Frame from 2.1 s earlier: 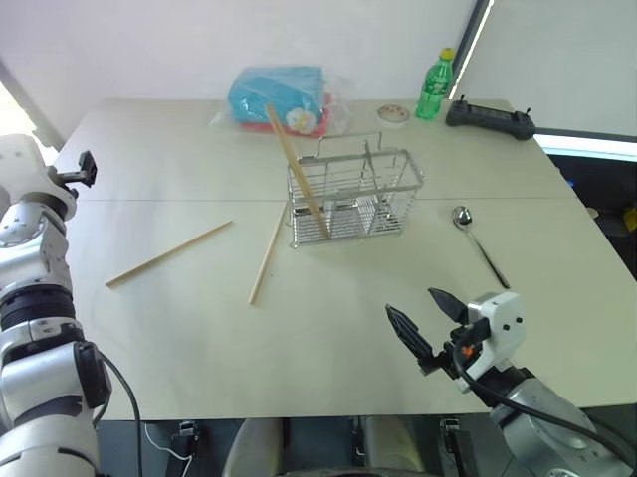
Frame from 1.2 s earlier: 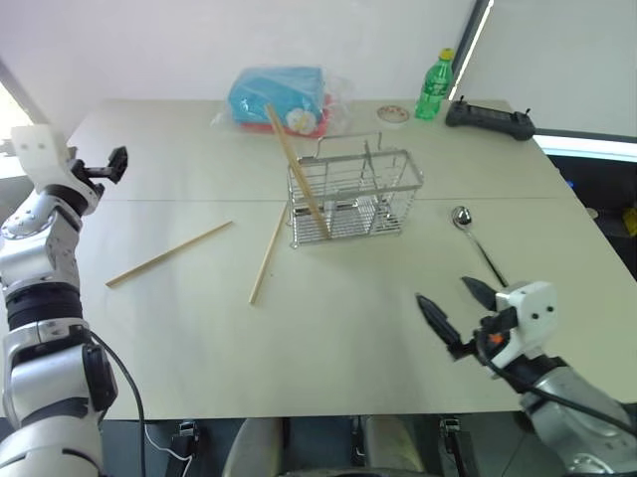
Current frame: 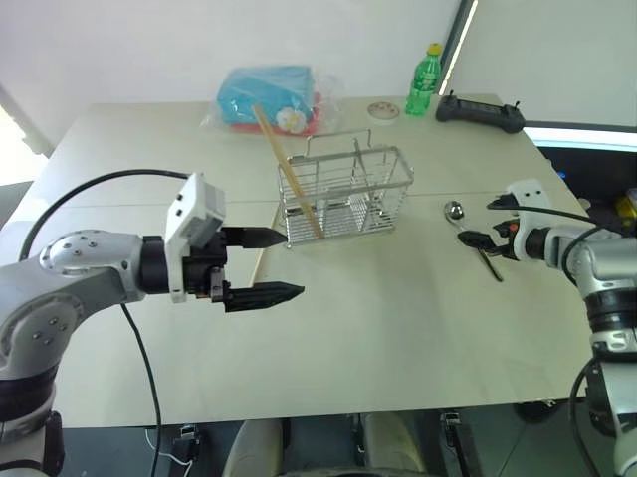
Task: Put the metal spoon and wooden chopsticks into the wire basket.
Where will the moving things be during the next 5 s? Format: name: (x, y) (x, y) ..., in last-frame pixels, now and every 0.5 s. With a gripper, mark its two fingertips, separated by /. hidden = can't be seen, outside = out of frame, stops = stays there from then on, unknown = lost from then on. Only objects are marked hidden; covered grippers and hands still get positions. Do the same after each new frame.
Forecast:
metal spoon: (473, 240) (469, 240) (464, 239) (461, 218) (458, 136) (398, 97) (369, 175) (366, 181) (367, 181) (370, 181) (376, 183)
left gripper: (305, 288)/(288, 238) (307, 288)/(290, 239) (308, 283)/(291, 233) (308, 256)/(290, 206) (309, 224)/(288, 176) (307, 214)/(284, 170) (300, 208)/(275, 163) (276, 202)/(252, 162) (225, 214)/(204, 181) (218, 226)/(199, 197) (214, 250)/(196, 222)
right gripper: (457, 236)/(487, 207) (452, 234)/(469, 206) (447, 230)/(455, 208) (446, 208)/(450, 203) (448, 124)/(452, 118) (388, 69)/(398, 64) (365, 99)/(398, 94) (413, 116)/(452, 99) (430, 218)/(456, 175) (426, 241)/(458, 210) (437, 236)/(471, 210)

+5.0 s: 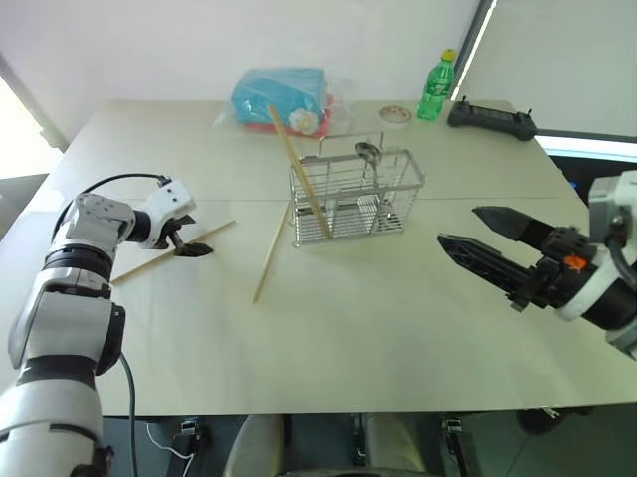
wooden chopstick: (172, 252) (187, 239) (214, 157) (242, 63) (278, 105) (313, 148) (335, 173) stops
left gripper: (214, 250)/(196, 222) (221, 221)/(216, 216) (230, 122)/(225, 119) (242, 6)/(233, 5) (290, 34)/(266, 30) (337, 62)/(300, 55) (341, 80)/(297, 65) (272, 144)/(239, 115) (277, 223)/(252, 200) (293, 236)/(271, 213) (301, 225)/(280, 205)
right gripper: (437, 236)/(471, 210) (438, 241)/(473, 216) (440, 241)/(476, 216) (441, 238)/(476, 214) (444, 234)/(480, 213) (447, 231)/(485, 212) (447, 228)/(485, 210) (438, 244)/(473, 221) (428, 265)/(462, 237) (422, 282)/(455, 251) (421, 297)/(452, 259)

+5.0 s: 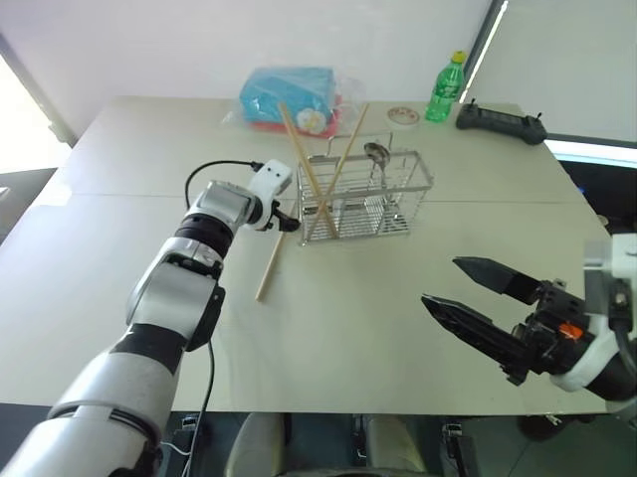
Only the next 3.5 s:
wooden chopstick: (277, 250) (246, 241) (221, 165) (221, 23) (327, 68) (328, 100) (333, 140) (335, 165)
left gripper: (301, 225)/(280, 205) (276, 214)/(272, 209) (235, 140)/(230, 137) (208, 0)/(201, 0) (334, 4)/(328, 3) (336, 21)/(326, 17) (322, 32)/(297, 22) (274, 68)/(243, 48)
right gripper: (421, 297)/(452, 259) (422, 287)/(454, 251) (423, 281)/(454, 246) (422, 279)/(451, 244) (424, 275)/(454, 243) (434, 264)/(466, 236) (442, 251)/(473, 226) (455, 241)/(486, 217)

